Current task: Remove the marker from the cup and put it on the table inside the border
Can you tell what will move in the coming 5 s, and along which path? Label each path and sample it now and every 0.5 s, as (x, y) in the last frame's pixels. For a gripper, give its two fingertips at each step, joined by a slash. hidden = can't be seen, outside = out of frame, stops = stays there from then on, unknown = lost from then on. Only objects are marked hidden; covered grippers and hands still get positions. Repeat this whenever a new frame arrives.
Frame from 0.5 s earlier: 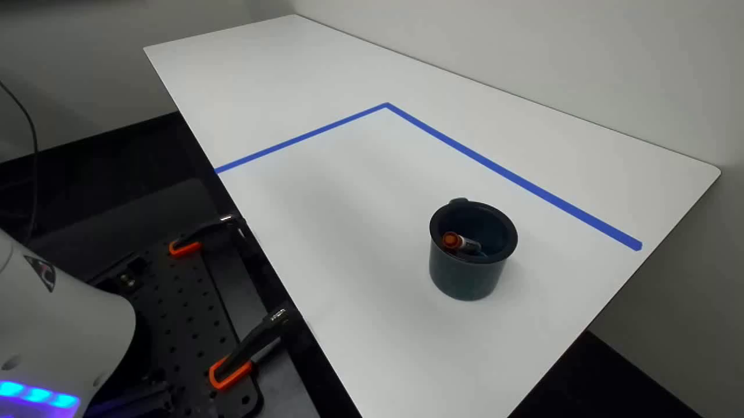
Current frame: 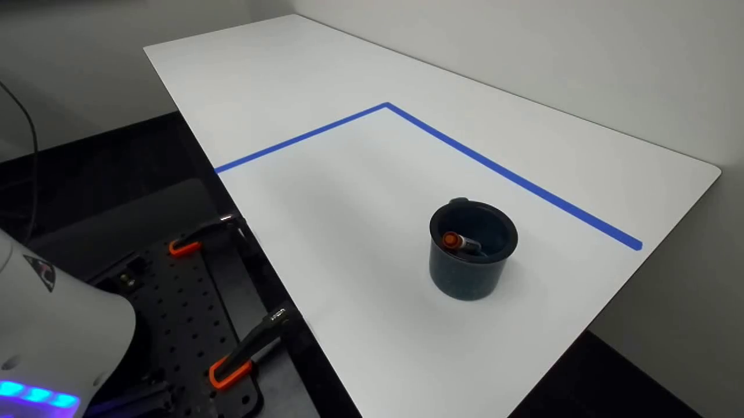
marker with orange cap: (467, 245) (467, 245) (467, 245) (467, 245) (467, 245) (467, 245) (467, 245) (467, 245) (467, 245) (468, 240) (469, 215)
gripper: outside outside (392, 24)/(323, 13) (451, 122)/(387, 97) (486, 177)/(425, 146) (499, 217)/(443, 183) (486, 233)/(457, 213) (489, 245)/(456, 221) (477, 253)/(456, 237) (473, 249)/(463, 241) (478, 224)/(466, 216)

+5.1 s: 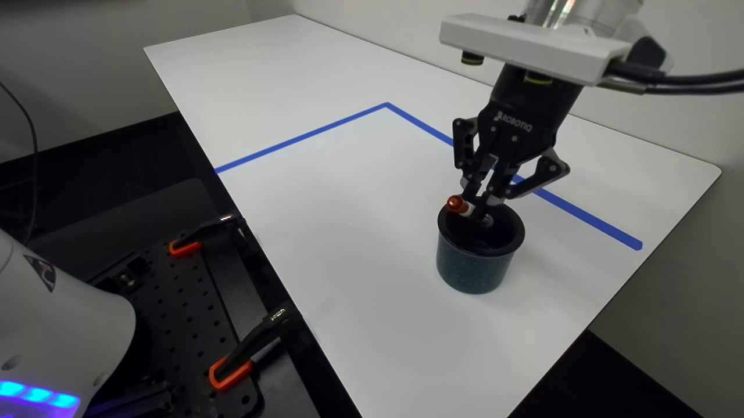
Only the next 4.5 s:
marker with orange cap: (470, 211) (440, 180) (413, 154) (402, 160) (406, 179) (404, 195) (397, 198) (390, 198) (380, 191) (371, 185)
gripper: (476, 217)/(464, 209) (445, 168)/(434, 162) (418, 159)/(408, 153) (406, 163)/(398, 158) (409, 183)/(402, 178) (408, 199)/(401, 194) (408, 204)/(394, 194) (421, 195)/(386, 173) (418, 154)/(378, 133) (413, 129)/(370, 107)

